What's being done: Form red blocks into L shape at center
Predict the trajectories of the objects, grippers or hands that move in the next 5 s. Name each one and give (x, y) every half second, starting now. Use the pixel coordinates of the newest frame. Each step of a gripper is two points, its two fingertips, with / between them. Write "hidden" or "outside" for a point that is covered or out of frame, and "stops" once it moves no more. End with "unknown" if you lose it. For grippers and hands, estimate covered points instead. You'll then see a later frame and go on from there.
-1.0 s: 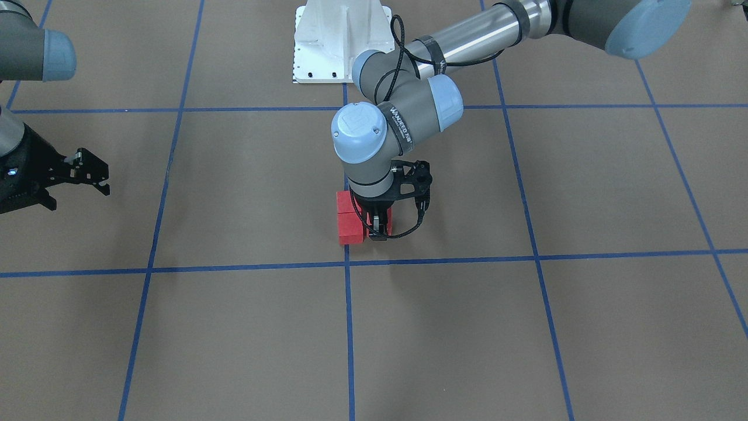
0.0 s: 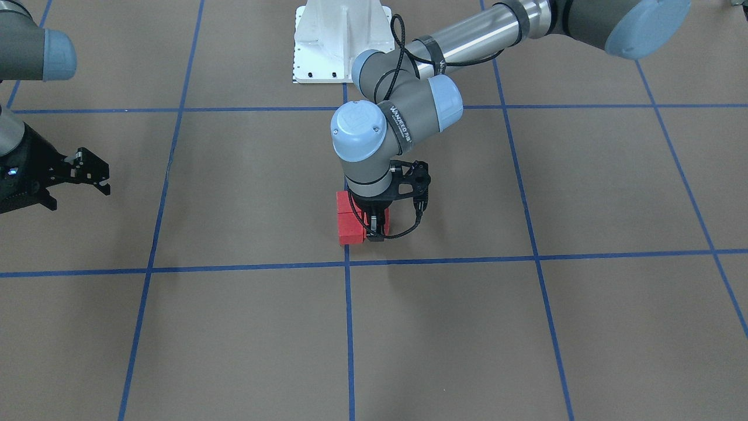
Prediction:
robot's left gripper: (382, 214)/(380, 236) (382, 215)/(380, 237) (382, 215)/(381, 237) (382, 215)/(380, 237) (380, 216)/(378, 238) (381, 207)/(379, 244) (383, 208)/(380, 245) (404, 204)/(398, 243) (475, 186)/(453, 219) (570, 170)/(532, 189) (708, 174)/(656, 176)
robot's right gripper: (108, 192)/(58, 206) (108, 193)/(58, 207) (109, 193)/(59, 207) (109, 193)/(59, 208) (109, 194)/(59, 208) (109, 193)/(60, 208) (111, 193)/(61, 208) (113, 198)/(61, 214) (107, 204)/(55, 220) (74, 228)/(17, 238) outside

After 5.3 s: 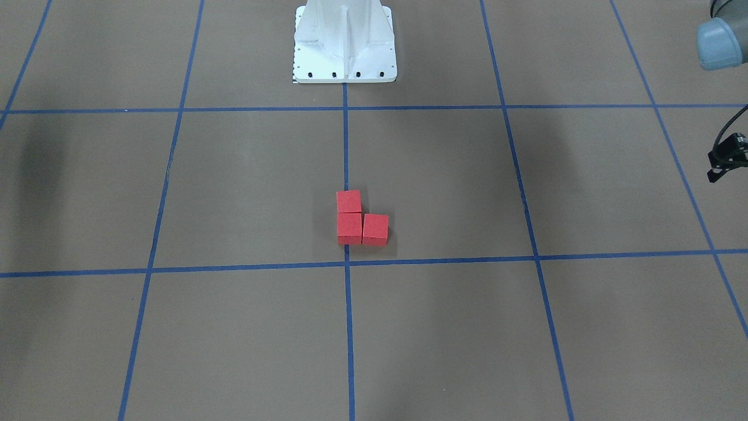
robot's left gripper: outside/(711, 179) outside/(732, 172) outside outside outside outside outside outside outside stops

